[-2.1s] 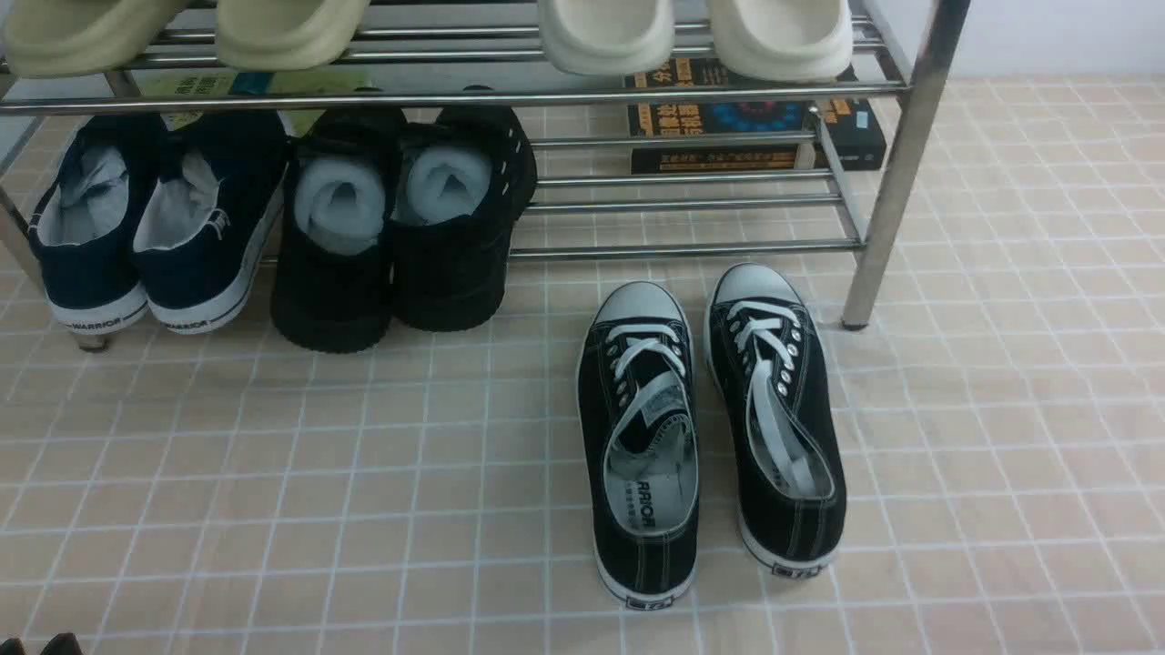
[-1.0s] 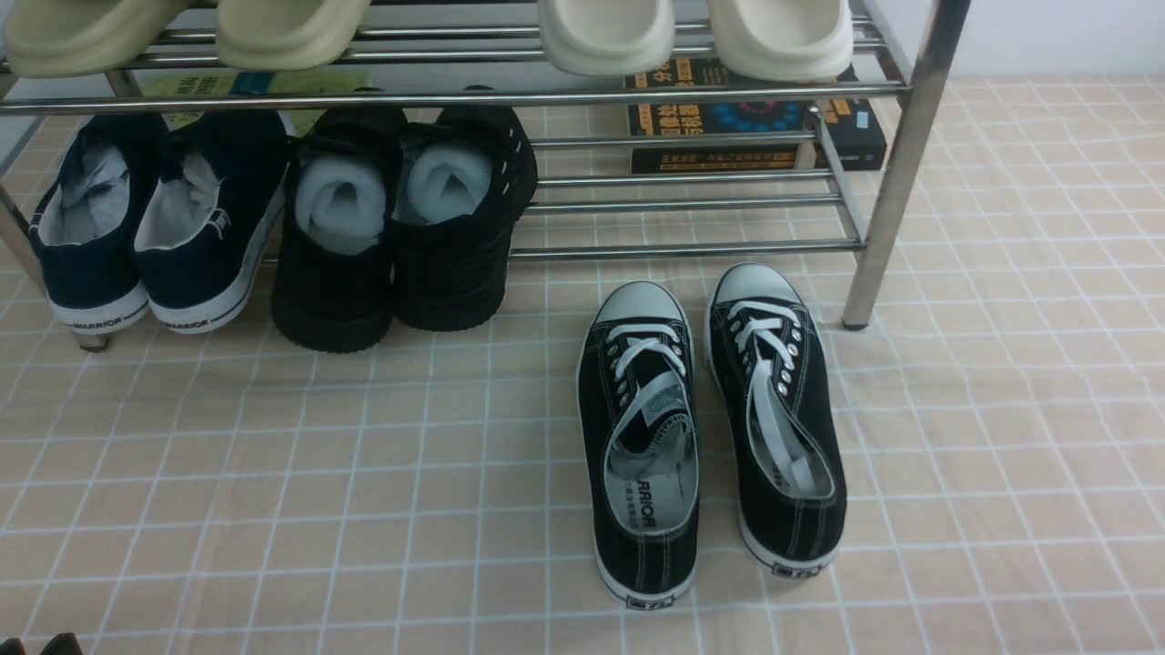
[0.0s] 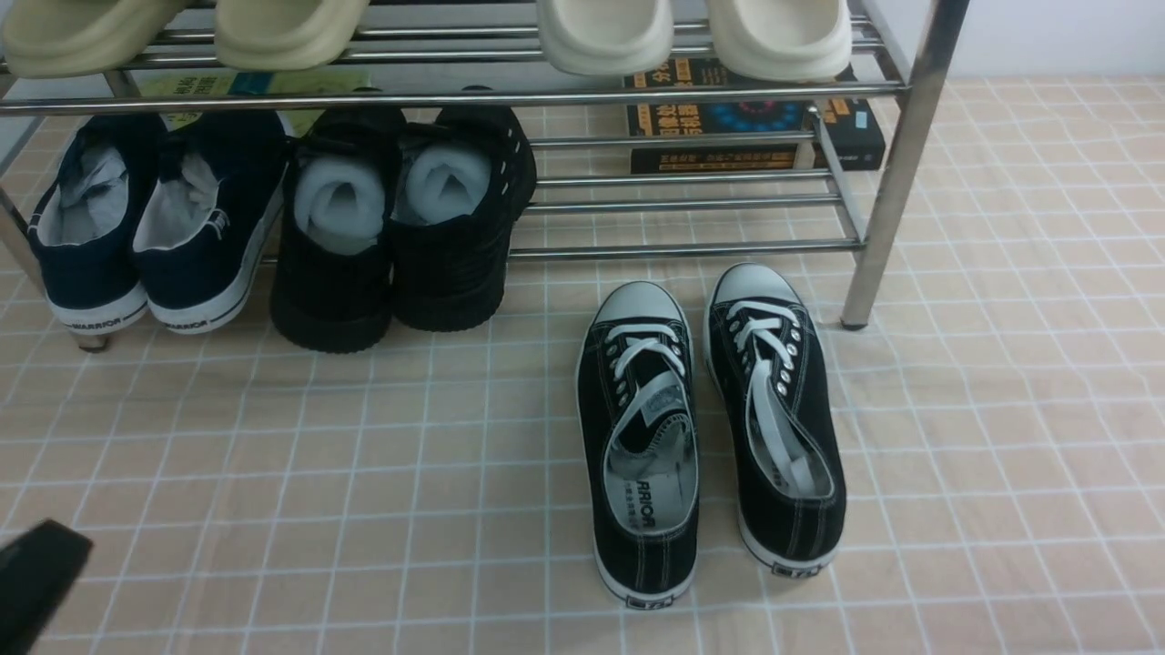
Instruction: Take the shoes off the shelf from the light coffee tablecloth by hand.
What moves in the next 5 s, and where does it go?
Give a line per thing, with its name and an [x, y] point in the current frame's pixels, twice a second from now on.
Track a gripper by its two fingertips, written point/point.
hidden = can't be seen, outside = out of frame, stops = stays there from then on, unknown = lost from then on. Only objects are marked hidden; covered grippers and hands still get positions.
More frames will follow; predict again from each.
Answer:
black knit sneaker: [339, 227] [339, 227] [339, 227] [339, 227] [263, 212] [228, 276] [254, 398] [279, 460] [298, 491] stops
robot's left gripper: [62, 561]/[64, 556] [108, 335]/[115, 331] [230, 238]/[292, 204] [272, 239]/[320, 212] [266, 208]/[268, 207] [107, 270]/[110, 268] [203, 457]/[206, 455] [229, 435]/[233, 433] [188, 374]/[241, 356] [306, 271]/[313, 269] [358, 218]/[417, 192]

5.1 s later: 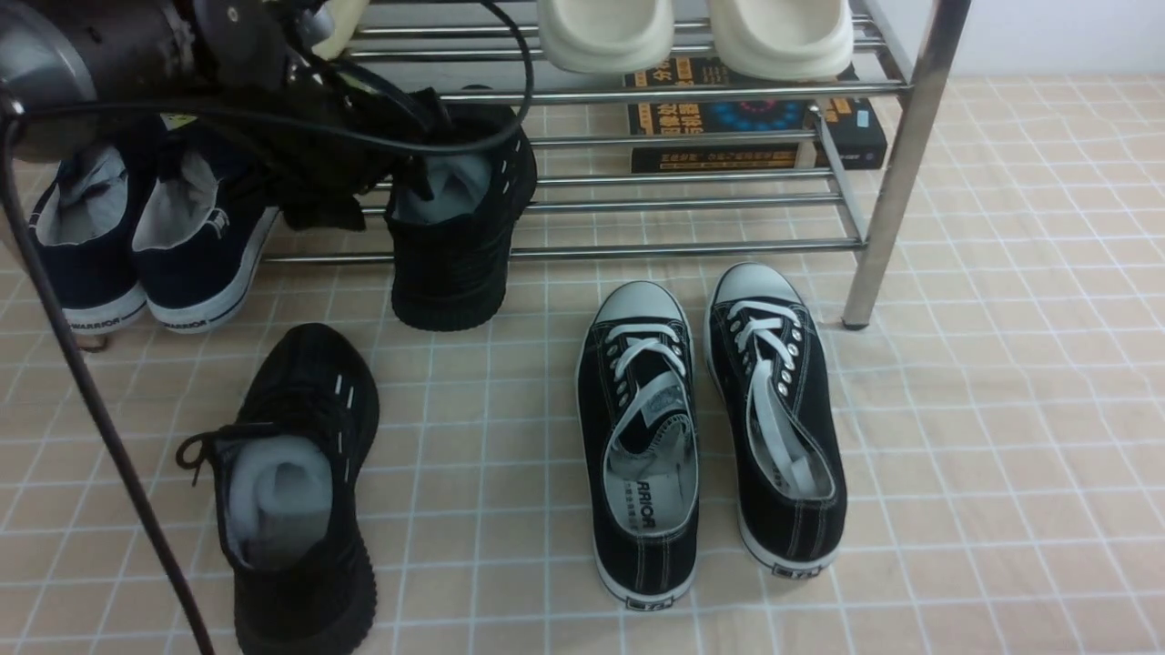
black knit sneaker: [457, 213] [457, 220] [466, 276] [388, 323] [410, 350] [462, 373] [455, 385] [450, 395] stops
robot's left gripper: [367, 216]/[426, 188] [408, 241]/[410, 240] [370, 240]/[372, 240] [331, 348]/[334, 347] [380, 372]/[383, 370] [410, 434]/[415, 432] [383, 447]/[422, 432] [351, 361]/[395, 347] [383, 417]/[423, 409] [394, 414]/[395, 413] [376, 423]/[377, 423]

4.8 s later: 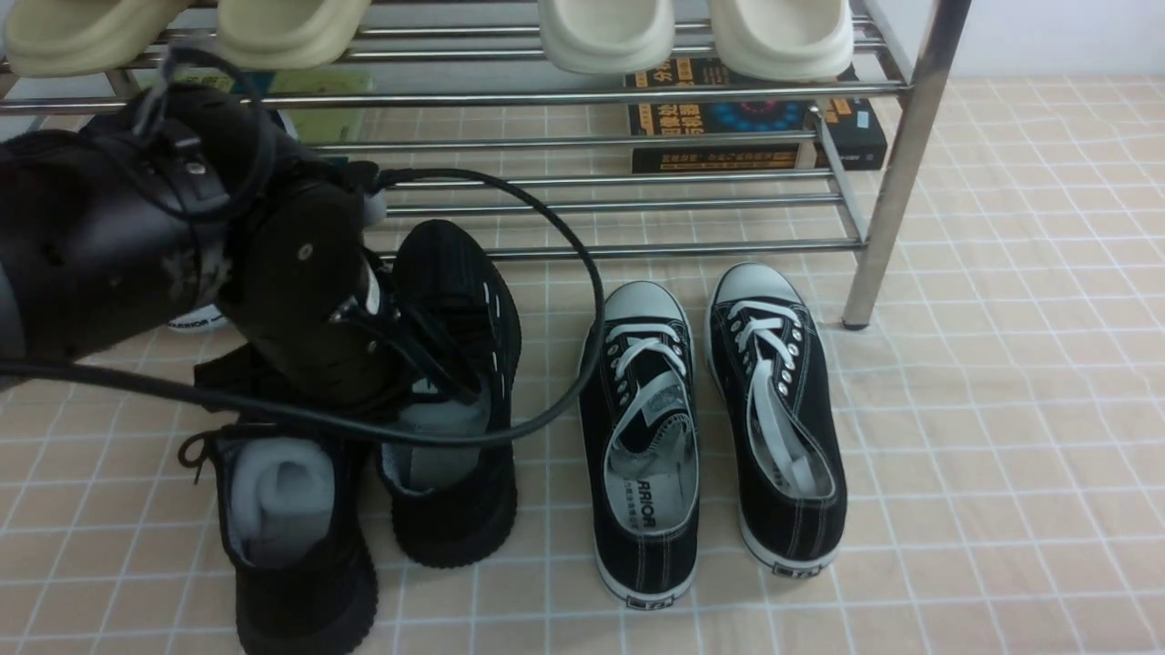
black knit sneaker: [450, 395] [450, 395] [450, 395] [454, 456] [458, 492] stops
robot's left gripper: [389, 405]/[390, 405] [355, 472]/[366, 470] [386, 481]/[441, 469] [402, 519]/[409, 518] [382, 515]/[399, 513] [245, 408]/[286, 402] [183, 501]/[183, 501] [237, 529]/[237, 530] [227, 653]/[231, 653] [24, 635]/[31, 634] outside

